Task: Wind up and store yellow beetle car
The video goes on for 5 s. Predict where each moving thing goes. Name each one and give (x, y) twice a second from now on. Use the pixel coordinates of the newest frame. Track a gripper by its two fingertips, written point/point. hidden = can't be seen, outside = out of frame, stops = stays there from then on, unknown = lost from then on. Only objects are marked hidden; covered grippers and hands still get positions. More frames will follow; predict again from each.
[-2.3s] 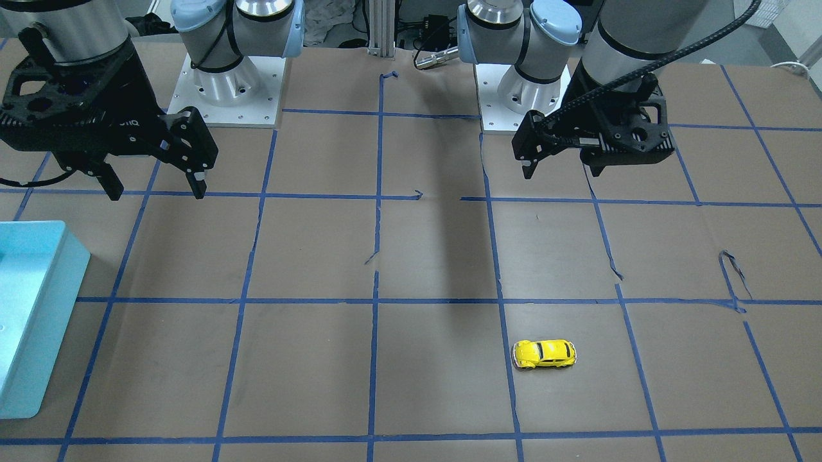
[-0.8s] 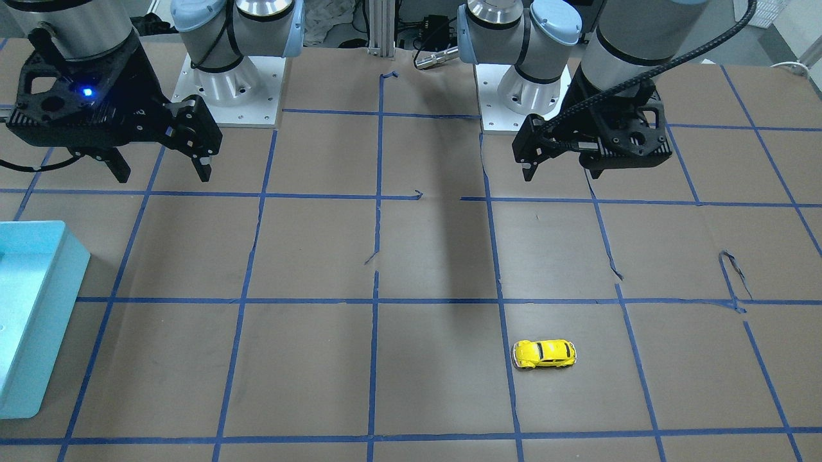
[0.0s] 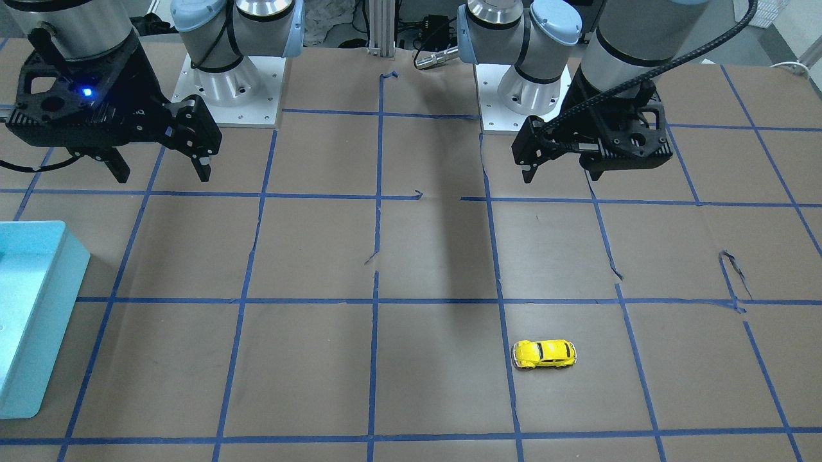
yellow beetle toy car: (545, 354) (545, 354) (545, 354) (545, 354) (545, 354) (545, 354) (545, 354) (544, 354) (541, 355) (538, 355) (516, 356)
robot's left gripper: (588, 176)/(528, 179) (588, 177)/(528, 180) (612, 201)/(556, 218) (590, 236)/(559, 274) (557, 281)/(546, 326) (553, 313)/(552, 360) (557, 325)/(559, 371) (555, 329)/(561, 376) (550, 333)/(558, 377) (544, 344)/(548, 366) (520, 345)/(523, 368)

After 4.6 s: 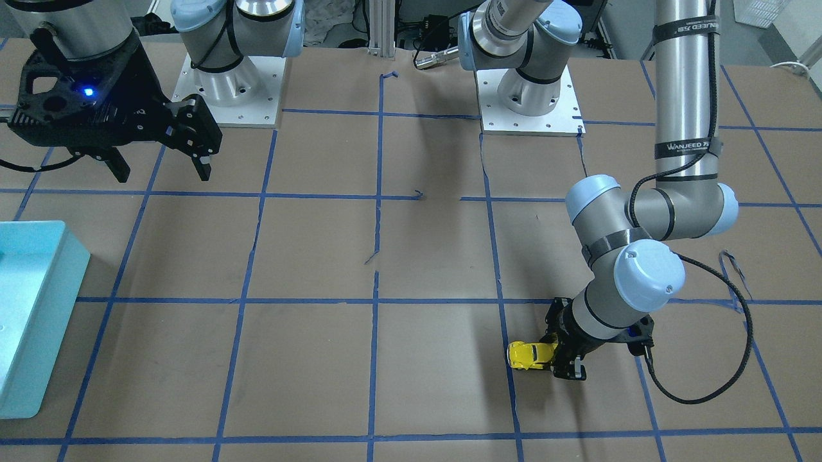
yellow beetle toy car: (538, 355) (514, 356) (491, 357) (502, 360) (533, 363) (564, 364) (557, 360) (550, 356) (468, 344) (332, 325) (196, 306)
robot's left gripper: (543, 344)/(547, 366) (515, 345)/(518, 368) (496, 345)/(499, 368) (507, 348)/(510, 371) (536, 353)/(540, 376) (568, 353)/(572, 375) (600, 352)/(605, 374) (605, 345)/(613, 381) (600, 337)/(607, 385) (645, 307)/(623, 349) (688, 270)/(643, 299)

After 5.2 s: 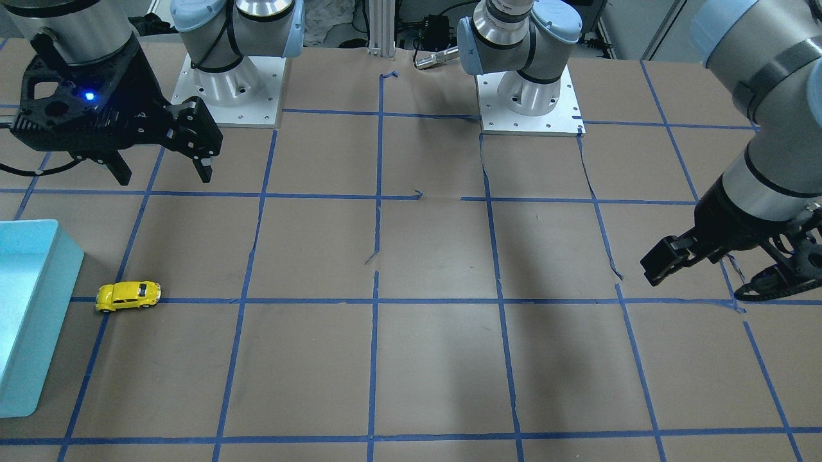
yellow beetle toy car: (128, 296) (128, 296) (128, 296) (128, 296) (128, 296) (128, 296) (128, 296) (128, 295) (128, 292) (118, 284) (101, 271)
robot's left gripper: (704, 259)/(650, 281) (650, 243)/(588, 253) (592, 222)/(528, 225) (588, 208)/(526, 209) (598, 201)/(538, 202) (595, 189)/(537, 189) stops
robot's right gripper: (205, 177)/(131, 179) (216, 172)/(145, 192) (202, 159)/(151, 203) (128, 179)/(99, 233) (109, 226)/(90, 278) (131, 248)/(118, 294) (136, 264)/(128, 308) (130, 267)/(121, 311) (134, 273)/(128, 304) (125, 270)/(120, 292) (54, 259)/(43, 285)

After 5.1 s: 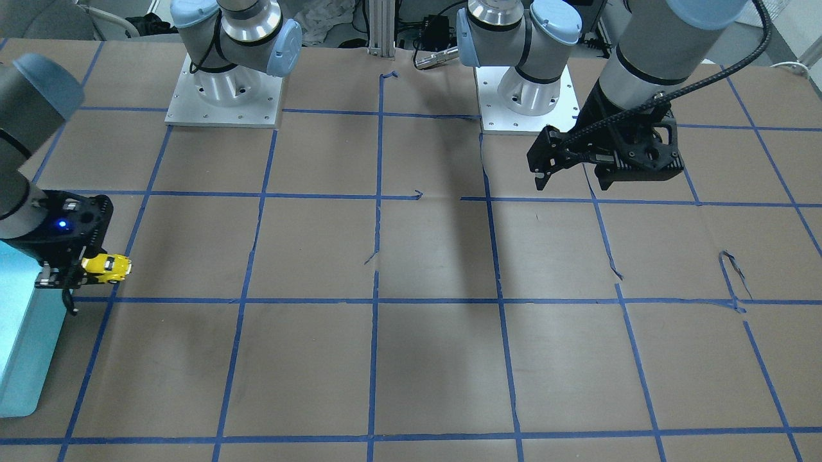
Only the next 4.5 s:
yellow beetle toy car: (98, 268) hidden (0, 325) stops
robot's left gripper: (599, 186)/(541, 186) (599, 186)/(542, 186) (600, 186)/(542, 186) (600, 185)/(542, 185) (602, 178)/(543, 177) stops
robot's right gripper: (23, 263)/(10, 290) outside outside outside outside (34, 221)/(3, 278) (170, 196)/(123, 247) (259, 195)/(196, 227) (254, 195)/(185, 211) (243, 190)/(173, 200)

